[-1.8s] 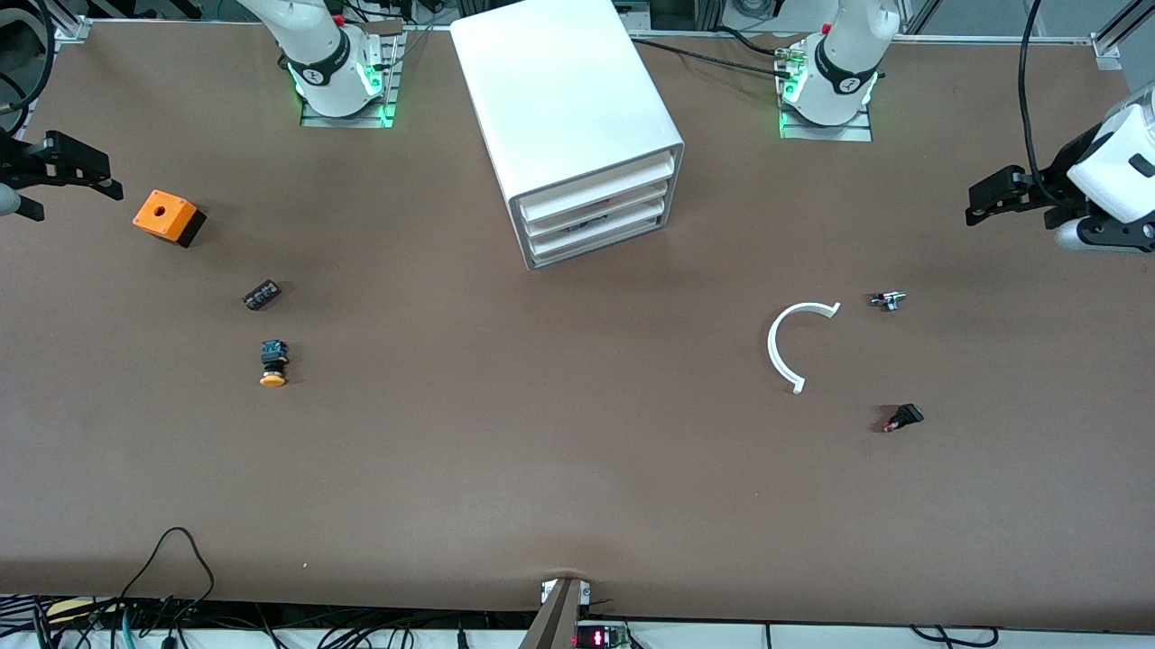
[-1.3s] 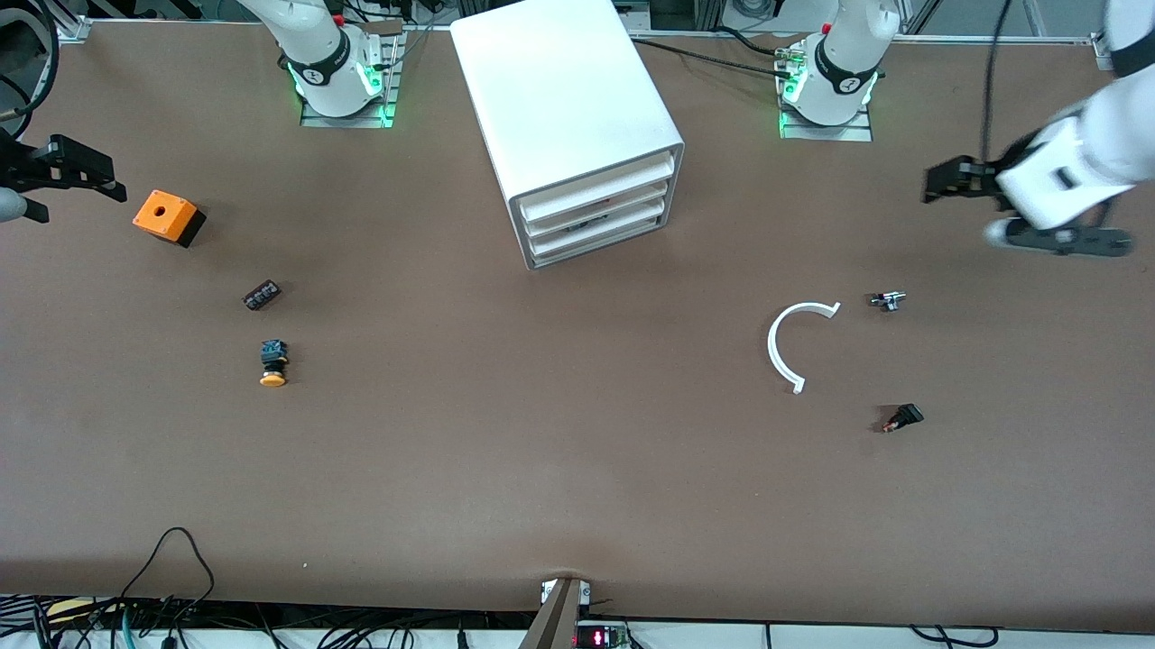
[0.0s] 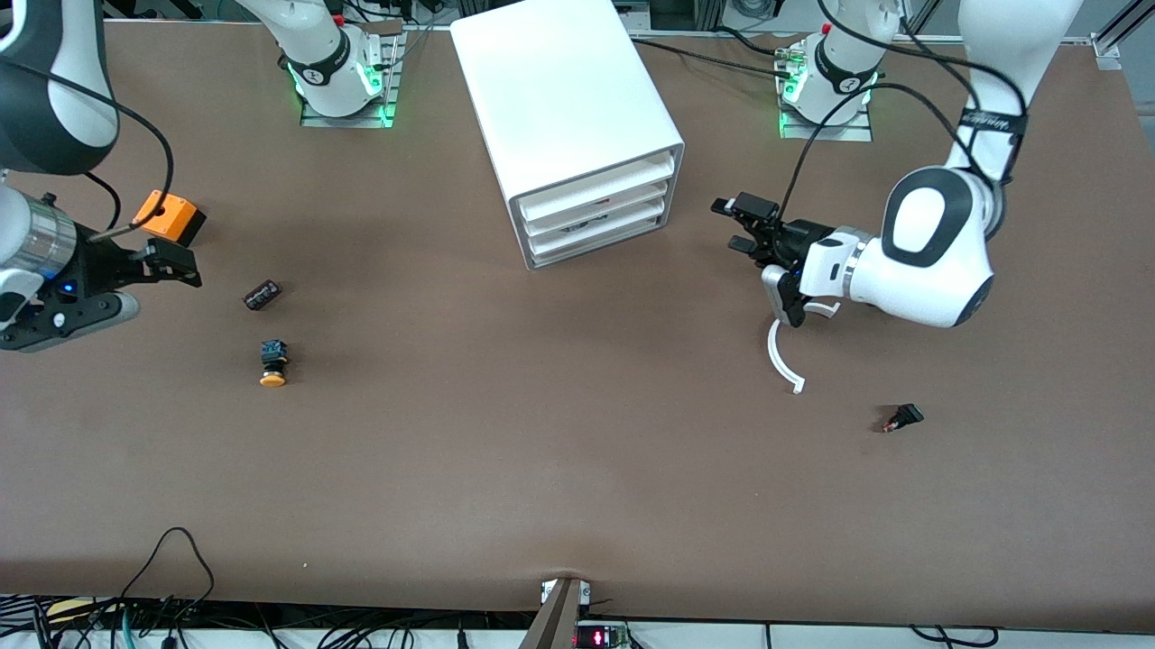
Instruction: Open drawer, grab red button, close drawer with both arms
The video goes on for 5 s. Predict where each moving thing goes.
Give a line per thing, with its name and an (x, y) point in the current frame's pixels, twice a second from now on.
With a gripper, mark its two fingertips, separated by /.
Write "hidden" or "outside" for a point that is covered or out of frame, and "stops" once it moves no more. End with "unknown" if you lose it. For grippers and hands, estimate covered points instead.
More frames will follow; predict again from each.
white drawer: (572, 130) (572, 130) (572, 130) (572, 130) (572, 130) (573, 134) (579, 151) (588, 173) (596, 188) (602, 199) (606, 209)
red push button: hidden hidden hidden hidden hidden hidden (593, 208) (603, 229) (611, 243) (617, 254) (622, 262)
robot's left gripper: (713, 206)/(729, 240) (681, 215)/(683, 242) (652, 200)/(649, 223) (643, 190)/(641, 205) (635, 184)/(633, 195) (633, 190)/(633, 192) (638, 199)/(637, 201) (649, 223)/(649, 225) (658, 236)/(658, 238) (664, 245)/(664, 248) (670, 254)/(670, 256)
robot's right gripper: (131, 302)/(195, 282) (146, 327)/(209, 307) (139, 334)/(202, 310) (146, 351)/(207, 326) (150, 355)/(210, 327) (180, 359)/(238, 329) (257, 375)/(311, 337) (299, 363)/(351, 318) (332, 355)/(380, 304) (402, 362)/(435, 305) (464, 346)/(485, 286)

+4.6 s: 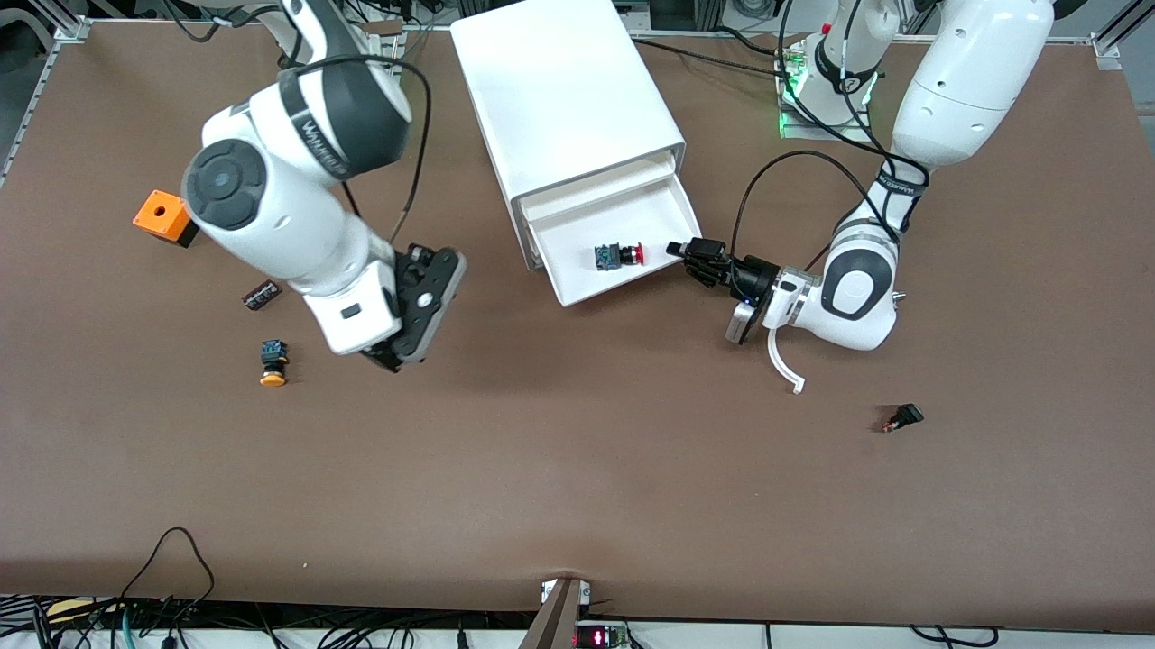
robot's left gripper: (665, 247)/(665, 249) (670, 254)/(670, 256) (679, 265)/(679, 273) (709, 260)/(715, 285) (730, 257)/(747, 282) (744, 282)/(775, 300) (753, 296)/(794, 309) (756, 304)/(802, 306) (760, 309)/(810, 301) stops
robot's right gripper: (418, 357)/(447, 298) (472, 352)/(490, 292) (530, 339)/(537, 281) (554, 327)/(554, 270) (607, 287)/(597, 235) (613, 284)/(607, 234) (609, 293)/(603, 244) (612, 298)/(606, 250) (613, 294)/(609, 261) stops

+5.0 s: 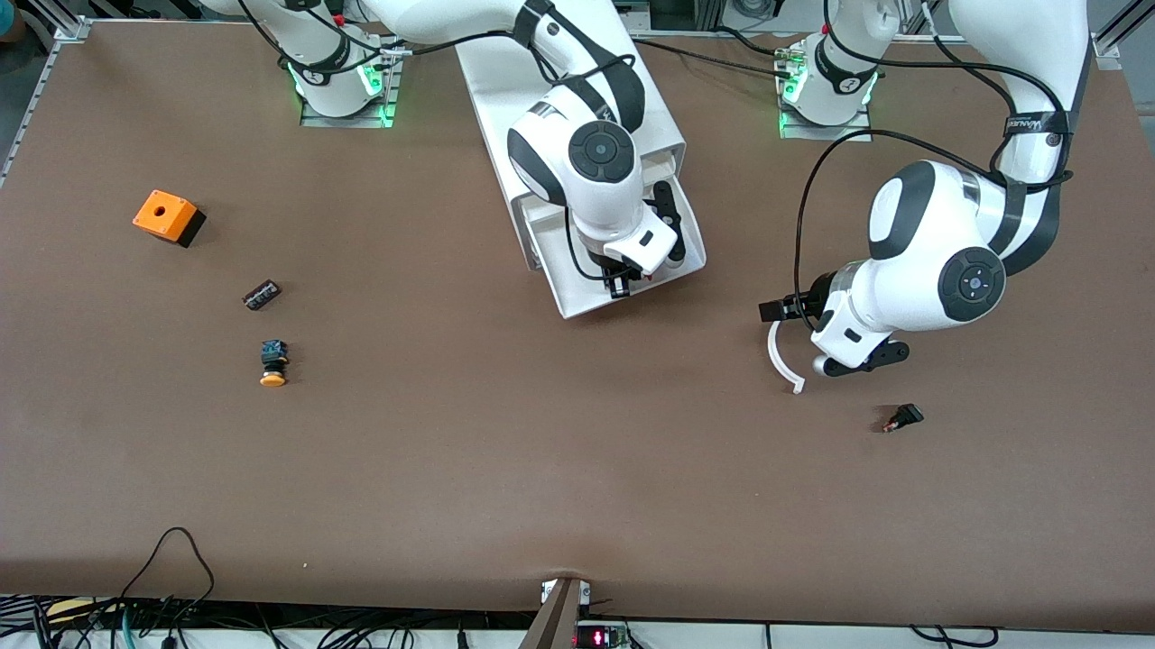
white drawer: (606, 215) (606, 215) (606, 215) (606, 215) (602, 206) (593, 184) (584, 163) (578, 147) (575, 139) (572, 131) (572, 130)
red push button: (624, 270) (600, 293) (518, 365) (444, 403) (393, 404) (368, 384) (358, 366) (354, 355) stops
robot's left gripper: (764, 310)/(814, 299) (755, 310)/(805, 298) (714, 327)/(763, 311) (661, 321)/(710, 308) (634, 295)/(683, 285) (619, 274)/(668, 266) (601, 253)/(648, 244) (587, 239)/(634, 228) (582, 234)/(628, 221) (592, 251)/(639, 235) (646, 277)/(697, 261)
robot's right gripper: (616, 290)/(612, 268) (587, 312)/(586, 288) (495, 377)/(502, 352) (419, 409)/(439, 390) (373, 396)/(397, 389) (360, 360)/(383, 357) (334, 337)/(357, 334) (339, 334)/(360, 331) (342, 347)/(363, 343) (332, 354)/(374, 346) (322, 344)/(373, 334)

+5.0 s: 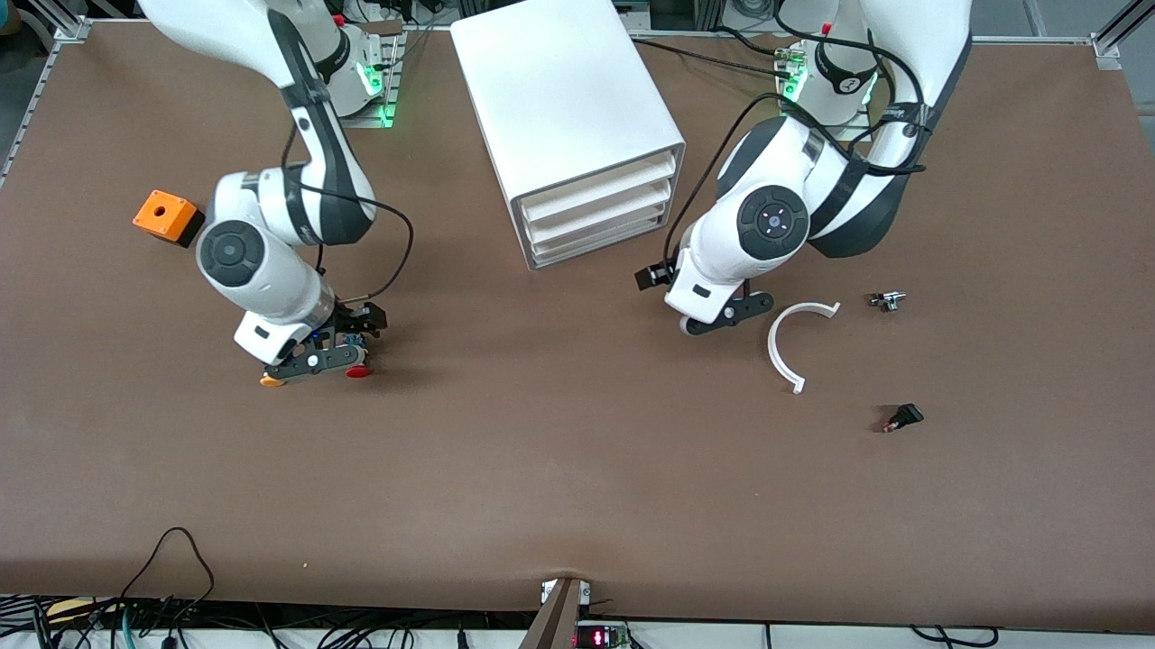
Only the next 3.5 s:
robot's left gripper: (649, 279)/(700, 262) (723, 284)/(781, 274) (810, 277)/(874, 279) (912, 267)/(980, 275) (940, 253)/(1013, 261) (952, 241)/(1025, 248) (949, 228)/(1021, 235) (953, 226)/(1025, 233)
robot's right gripper: (320, 343)/(372, 333) (260, 341)/(322, 329) (183, 335)/(253, 324) (96, 289)/(171, 280) (53, 273)/(130, 259) (50, 259)/(126, 239) (21, 214)/(102, 196) (55, 230)/(130, 211)

